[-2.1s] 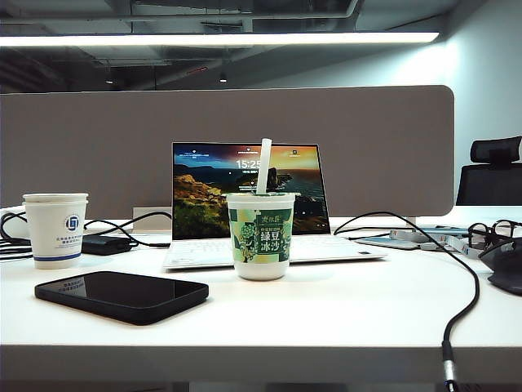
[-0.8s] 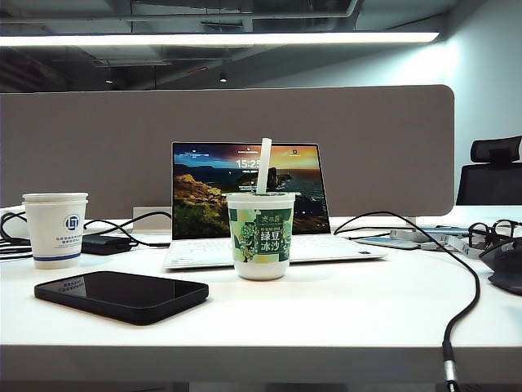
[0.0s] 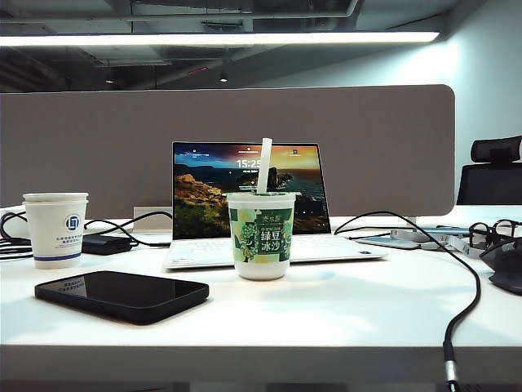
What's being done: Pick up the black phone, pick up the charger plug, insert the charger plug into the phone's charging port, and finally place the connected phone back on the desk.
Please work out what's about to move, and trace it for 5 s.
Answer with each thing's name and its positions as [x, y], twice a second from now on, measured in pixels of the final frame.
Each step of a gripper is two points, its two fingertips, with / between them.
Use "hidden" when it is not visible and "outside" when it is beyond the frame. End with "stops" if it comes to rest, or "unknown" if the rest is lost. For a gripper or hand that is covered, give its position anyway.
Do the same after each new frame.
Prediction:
robot's left gripper: outside outside outside outside [84, 27]/[86, 24] [81, 136]/[84, 133] [76, 173]/[79, 170] [24, 251]/[84, 185] [12, 279]/[72, 215] [13, 282]/[70, 218] [50, 228]/[58, 219]
robot's right gripper: outside outside outside [327, 12]/[328, 12] [287, 19]/[288, 20] [257, 47]/[257, 47] [214, 91]/[215, 91] [177, 175]/[178, 175] [162, 216]/[163, 216] [202, 199]/[203, 199] [291, 116]/[297, 116]

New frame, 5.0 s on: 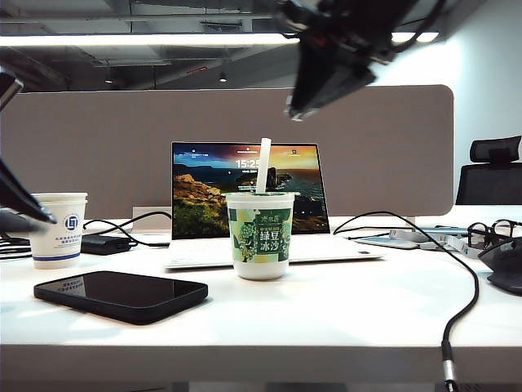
green drink cup with straw: [261, 231] [261, 231] [261, 231] [261, 231] [261, 231] [261, 231] [262, 231] [277, 231] [300, 231] [333, 232] [358, 232]
robot's left gripper: [46, 233]/[59, 218] [61, 202]/[63, 199] [60, 202]/[63, 198] [58, 201]/[61, 198] [71, 169]/[73, 165] [139, 193]/[142, 191] [207, 212]/[209, 210] [246, 225]/[249, 223] [272, 224]/[274, 222] [304, 221]/[307, 218] [313, 210]/[315, 207]
robot's right gripper: [288, 116]/[292, 116] [284, 139]/[311, 160] [275, 177]/[301, 195] [273, 136]/[274, 137] [291, 152]/[292, 152] [329, 180]/[330, 180] [335, 198]/[336, 198] [365, 169]/[366, 169] [385, 146]/[386, 146] [388, 140]/[389, 140] [396, 104]/[397, 104]

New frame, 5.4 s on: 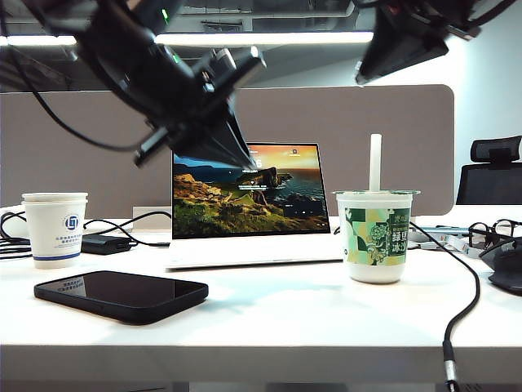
black phone: [122, 297] [122, 297] [122, 297] [122, 297] [122, 297] [122, 297] [122, 297] [122, 297] [122, 297] [115, 297] [101, 293]
robot's left gripper: [260, 166]/[262, 164] [200, 147]/[203, 145] [146, 181]/[149, 179] [89, 244]/[92, 241] [56, 286]/[104, 238] [38, 301]/[98, 239] [44, 312]/[104, 249] [67, 313]/[121, 249] [67, 313]/[121, 249] [69, 312]/[122, 248] [70, 310]/[115, 256]
robot's right gripper: [355, 82]/[356, 82] [267, 100]/[268, 101] [209, 110]/[210, 110] [175, 182]/[175, 182] [160, 226]/[161, 226] [161, 239]/[162, 239] [159, 262]/[160, 262] [164, 262]/[165, 262] [166, 281]/[167, 281] [154, 286]/[155, 286] [135, 287]/[136, 287]

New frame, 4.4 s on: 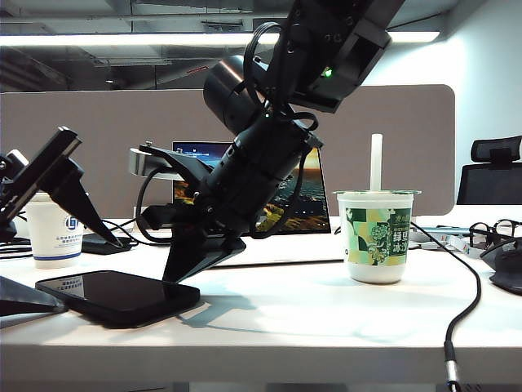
black phone: [118, 298] [101, 293] [102, 293] [103, 293] [105, 294] [93, 294] [77, 293] [72, 289] [77, 280] [95, 234] [114, 145]
robot's left gripper: [69, 312]/[122, 248] [70, 310]/[115, 257] [70, 309]/[116, 257] [70, 310]/[116, 257] [74, 310]/[120, 258] [75, 311]/[120, 258] [75, 311]/[120, 259] [85, 301]/[106, 278] [93, 290]/[101, 282] [111, 255]/[117, 247] [137, 156]/[141, 149]
robot's right gripper: [158, 286]/[159, 286] [136, 288]/[137, 287] [119, 284]/[120, 283] [151, 280]/[151, 280] [142, 292]/[143, 291] [135, 293]/[136, 293] [111, 294]/[112, 294] [112, 294]/[113, 294] [113, 294]/[114, 294] [142, 193]/[143, 193] [173, 38]/[174, 39]

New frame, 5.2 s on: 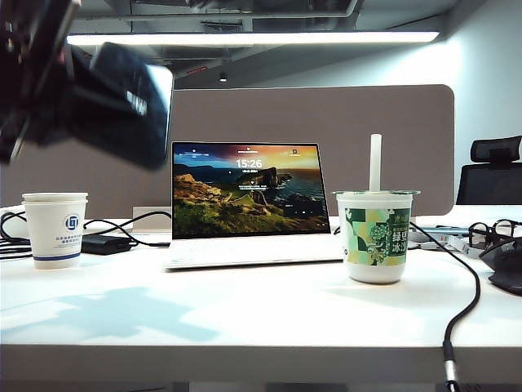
black phone: [119, 105] [113, 33] [115, 5] [128, 2] [165, 3] [158, 9] [157, 2] [153, 2] stops
robot's left gripper: [141, 110]/[145, 104] [130, 17]/[134, 11] outside outside outside outside outside outside outside outside outside
robot's right gripper: [194, 1]/[195, 1] outside outside outside outside outside [403, 72]/[404, 73] [475, 203]/[478, 204] [435, 238]/[492, 261] [423, 296]/[479, 315] [430, 343]/[489, 362]

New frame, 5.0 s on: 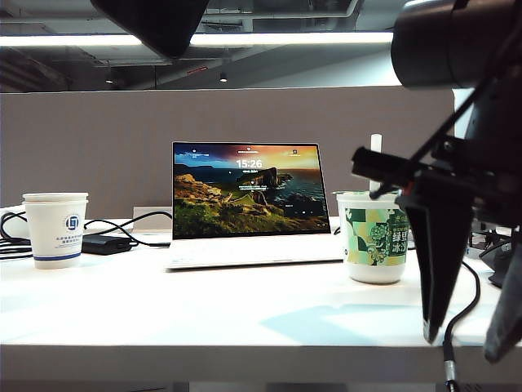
black phone: [152, 5] [152, 5] [152, 5] [152, 5] [151, 7] [151, 7] [151, 7] [162, 4] hidden hidden hidden
charger plug on black cable: [450, 372] [450, 372] [450, 372] [450, 372] [453, 374] [452, 348] [432, 266] hidden hidden hidden hidden
robot's right gripper: [431, 345]/[490, 364] [410, 339]/[464, 359] [418, 368]/[474, 387] [419, 369]/[474, 387] [428, 384]/outside outside [419, 279]/[426, 282] [397, 11]/[400, 16] outside outside outside

